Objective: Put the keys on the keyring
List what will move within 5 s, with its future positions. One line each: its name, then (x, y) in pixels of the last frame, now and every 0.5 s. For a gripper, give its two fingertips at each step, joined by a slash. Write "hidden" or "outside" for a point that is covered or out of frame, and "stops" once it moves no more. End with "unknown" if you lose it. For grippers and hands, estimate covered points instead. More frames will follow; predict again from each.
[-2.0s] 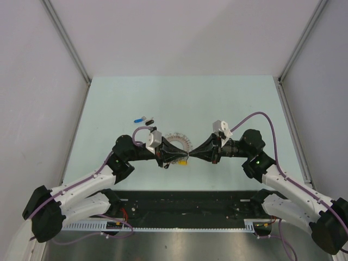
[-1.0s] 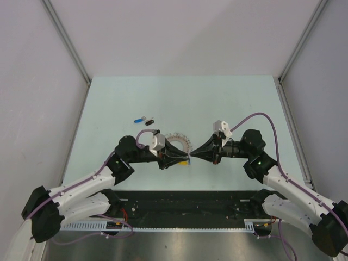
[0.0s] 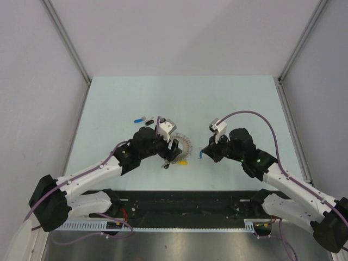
key with blue tag: (201, 154) (206, 152) (207, 152) (208, 150) (209, 151) stops
robot's left gripper: (171, 141)/(182, 150) (172, 146)/(183, 154) (174, 149)/(185, 156) (177, 151)/(185, 156) (178, 153)/(185, 159) (181, 155)/(184, 159) (182, 153)/(185, 157) (186, 150)/(189, 154) stops
robot's right gripper: (202, 150)/(202, 150) (208, 150)/(208, 150) (209, 149)/(209, 149) (210, 148)/(210, 148) (211, 149)/(211, 149) stops

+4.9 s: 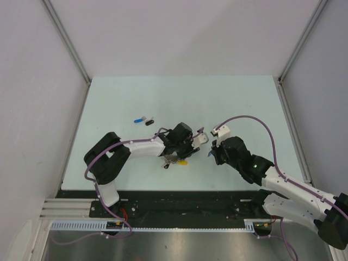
large metal keyring with tagged keys: (177, 148) (176, 147) (175, 147) (175, 147) (175, 147) (175, 147) (175, 147) (175, 147) (174, 147) (176, 146) (185, 151)
key with blue tag: (210, 153) (210, 153) (210, 153) (210, 153) (210, 154) (210, 154) (210, 154) (209, 154) (209, 154) (206, 155) (202, 155)
robot's left gripper: (188, 150)/(190, 155) (188, 151)/(189, 153) (189, 146)/(191, 149) (184, 145)/(187, 149) (184, 147)/(187, 150) (185, 150)/(187, 152) (186, 150)/(187, 151) (187, 150)/(187, 152) (186, 151)/(186, 151) (185, 147)/(185, 147) (192, 145)/(192, 145)
robot's right gripper: (212, 151)/(212, 151) (212, 151)/(212, 151) (212, 151)/(212, 151) (212, 151)/(212, 151) (212, 152)/(212, 152) (212, 152)/(212, 152) (212, 152)/(212, 152) (212, 152)/(212, 152) (212, 152)/(212, 152) (209, 153)/(209, 153) (204, 153)/(204, 153)

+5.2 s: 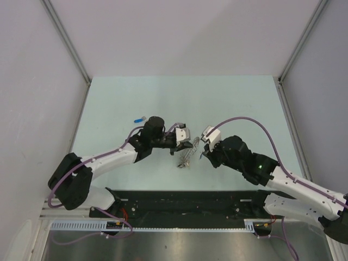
large metal keyring with tagged keys: (188, 153) (190, 157) (191, 158) (192, 159) (193, 159) (187, 149) (173, 141) (169, 139) stops
key with blue tag: (201, 155) (201, 156) (201, 156) hidden hidden (208, 152) hidden hidden (201, 159) (215, 159) (209, 159)
robot's left gripper: (193, 146)/(193, 146) (193, 149)/(193, 149) (194, 150)/(194, 150) (194, 150)/(194, 150) (195, 151)/(195, 151) (179, 136)/(179, 136) (158, 136)/(158, 136) (155, 132)/(155, 132) stops
robot's right gripper: (203, 153)/(203, 153) (203, 153)/(203, 153) (203, 153)/(203, 153) (202, 152)/(202, 152) (201, 151)/(201, 151) (210, 150)/(210, 150) (214, 155)/(214, 155) (211, 159)/(211, 159) (208, 156)/(208, 156) (216, 154)/(216, 154) (206, 157)/(206, 157)

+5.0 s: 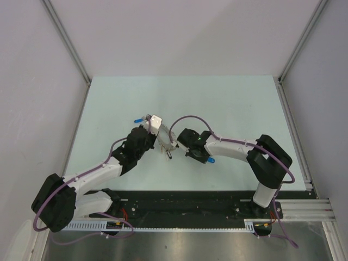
key with blue tag: (209, 159) (206, 158) hidden (203, 156) hidden hidden hidden (202, 158) stops
robot's right gripper: (206, 157)/(206, 157) (200, 155)/(200, 154) (203, 151)/(205, 148) (203, 152)/(205, 150) (200, 153)/(202, 152) (201, 154)/(202, 153) (200, 152)/(200, 152) (202, 156)/(202, 156) (201, 156)/(202, 156) (200, 154)/(202, 152) (202, 156)/(204, 155)

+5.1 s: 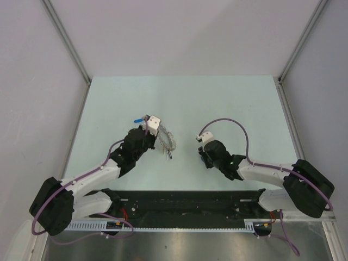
large metal keyring with tagged keys: (166, 139) (166, 139) (166, 139) (166, 139) (167, 140) (177, 148) (186, 156) (187, 155) (187, 157) stops
key with blue tag: (203, 158) (203, 159) (203, 159) (203, 159) (202, 158) (199, 153) (197, 152) (195, 154) stops
robot's left gripper: (156, 131)/(156, 131) (156, 131)/(156, 131) (156, 131)/(156, 131) (156, 131)/(156, 131) (159, 132)/(159, 132) (176, 142)/(176, 142) (185, 146)/(185, 146) (187, 150)/(187, 150) (188, 151)/(188, 151) stops
robot's right gripper: (203, 158)/(205, 156) (203, 157)/(206, 155) (202, 156)/(204, 155) (202, 156)/(203, 156) (202, 155)/(202, 155) (198, 148)/(198, 148) (198, 149)/(198, 149) (194, 153)/(194, 153) stops

